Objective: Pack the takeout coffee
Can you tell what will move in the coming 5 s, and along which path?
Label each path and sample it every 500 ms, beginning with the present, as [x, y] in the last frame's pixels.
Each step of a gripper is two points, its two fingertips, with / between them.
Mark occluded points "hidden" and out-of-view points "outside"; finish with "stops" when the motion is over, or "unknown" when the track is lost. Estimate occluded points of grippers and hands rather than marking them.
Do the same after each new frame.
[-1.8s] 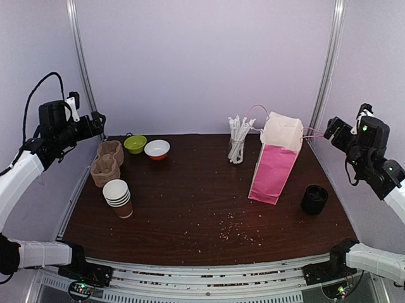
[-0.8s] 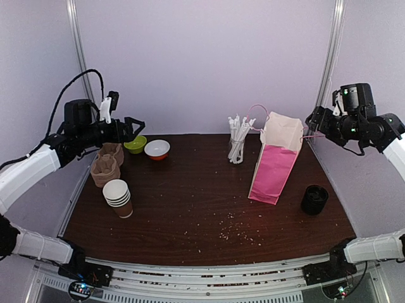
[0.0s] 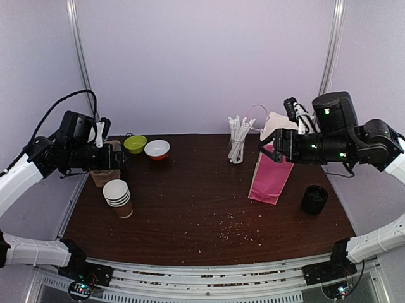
brown paper cup: [118, 195] [118, 195] [118, 195] [118, 195] [118, 195] [117, 193] [116, 170] [114, 147] [176, 185] [202, 208] [206, 215]
stack of paper cups: [119, 200] [119, 200] [119, 200] [119, 200] [119, 200] [120, 202] [123, 200] [126, 199] stops
robot's left gripper: [108, 160]/[130, 158] [95, 184]/[105, 179] [99, 192]/[105, 190] [102, 191]/[105, 190] [102, 195]/[106, 192] [103, 193]/[104, 193] [106, 182]/[107, 182] [94, 144]/[94, 144] [163, 177]/[163, 177] [192, 201]/[192, 201] [195, 208]/[195, 208]
robot's right gripper: [259, 146]/[277, 149] [197, 167]/[215, 167] [190, 171]/[207, 171] [189, 172]/[206, 172] [189, 172]/[205, 172] [188, 174]/[205, 174] [181, 178]/[199, 179] [181, 175]/[200, 175] [229, 149]/[249, 145] [257, 149]/[277, 145] [250, 163]/[271, 158]

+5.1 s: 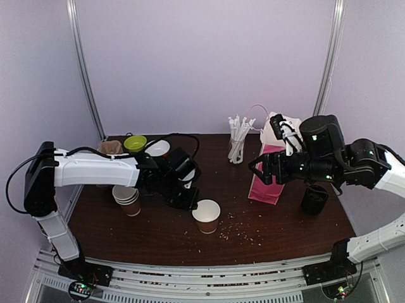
black cup lid: [316, 194] [316, 194] [316, 194] [316, 194] [316, 194] [316, 194] [317, 195] [324, 178] [329, 158] [275, 147] [220, 136]
robot's left gripper: [194, 207]/[196, 208] [177, 187]/[202, 191] [142, 150]/[167, 154] [133, 159]/[158, 165] [135, 161]/[160, 166] [136, 161]/[160, 167] [136, 162]/[160, 167] [137, 162]/[161, 167] [138, 161]/[162, 165] [139, 133]/[161, 140] [169, 125]/[178, 153]
robot's right gripper: [250, 165]/[271, 160] [270, 174]/[290, 169] [294, 201]/[310, 200] [305, 188]/[318, 190] [304, 193]/[314, 194] [306, 194]/[311, 195] [310, 194]/[310, 194] [314, 183]/[315, 183] [320, 152]/[320, 152] [305, 120]/[305, 120] [231, 128]/[231, 128]

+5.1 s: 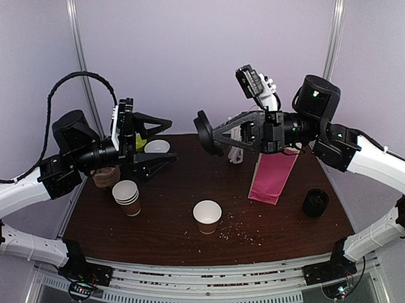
black cup lid: [208, 133] [194, 144] [183, 152] [176, 159] [175, 160] [176, 158] [183, 173] [191, 191] [198, 205] [204, 209] [208, 208]
robot's left gripper: [170, 123]/[175, 156] [182, 128]/[166, 169] [183, 138]/[162, 171] [178, 139]/[159, 167] [173, 152]/[165, 162] [173, 152]/[166, 161] [177, 163]/[175, 168] [180, 185]/[181, 184] [194, 206]/[196, 204] [200, 208]/[202, 206] [204, 208]/[206, 206]
robot's right gripper: [213, 134]/[213, 134] [199, 151]/[199, 150] [188, 158]/[187, 158] [186, 159]/[186, 159] [183, 163]/[182, 163] [198, 164]/[178, 160] [223, 133]/[228, 127] [218, 180]/[230, 175] [225, 199]/[239, 199] [221, 202]/[235, 204] [218, 204]/[232, 208]

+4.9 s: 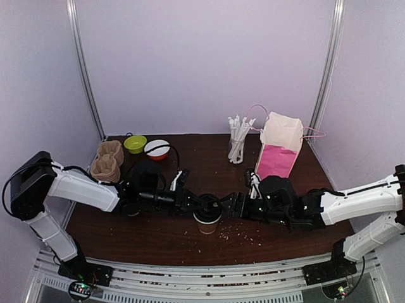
robot's left gripper: [203, 208]/[206, 206] [204, 209]/[207, 206] [203, 211]/[207, 207] [200, 210]/[207, 206] [198, 207]/[208, 203] [193, 206]/[205, 202] [187, 202]/[202, 200] [187, 207]/[201, 206] [191, 207]/[199, 206] stops
robot's right gripper: [219, 202]/[233, 206] [216, 206]/[229, 210] [215, 209]/[226, 213] [215, 210]/[225, 214] [214, 210]/[224, 214] [214, 210]/[224, 214] [212, 210]/[222, 214] [210, 211]/[220, 215] stops

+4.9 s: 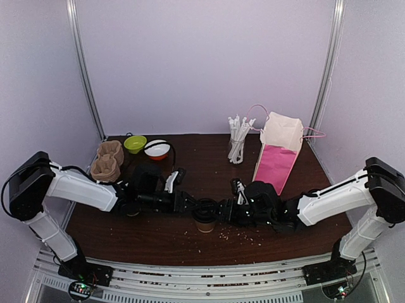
robot's left gripper: [194, 207]/[199, 206] [191, 207]/[202, 206] [184, 207]/[199, 207] [179, 207]/[190, 206] [181, 210]/[192, 209] [182, 210]/[192, 209] [185, 210]/[193, 209] [188, 211]/[193, 210] [188, 212]/[194, 211] [182, 212]/[193, 211] [180, 213]/[192, 212]
robot's right gripper: [209, 212]/[219, 215] [209, 213]/[221, 217] [208, 210]/[224, 214] [222, 212]/[233, 215] [223, 210]/[234, 214] [221, 208]/[233, 213] [219, 208]/[228, 212] [219, 208]/[226, 212] [219, 207]/[227, 212] [223, 209]/[235, 214] [223, 213]/[235, 218]

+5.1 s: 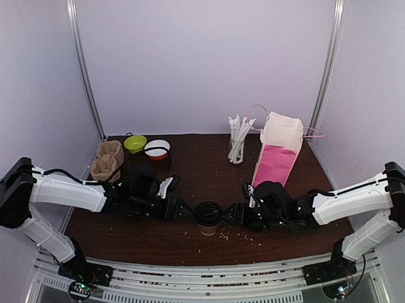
robot's left gripper: [182, 215]/[194, 214] [184, 218]/[195, 217] [189, 218]/[195, 217] [192, 218]/[197, 217] [184, 214]/[198, 214] [188, 188]/[207, 198] [193, 195]/[211, 210] [198, 198]/[212, 211] [199, 198]/[212, 209] [195, 195]/[212, 210] [201, 197]/[216, 213]
robot's right gripper: [220, 217]/[233, 222] [217, 219]/[229, 223] [216, 217]/[227, 222] [216, 213]/[227, 219] [215, 212]/[231, 217] [229, 200]/[244, 201] [243, 200]/[258, 201] stops

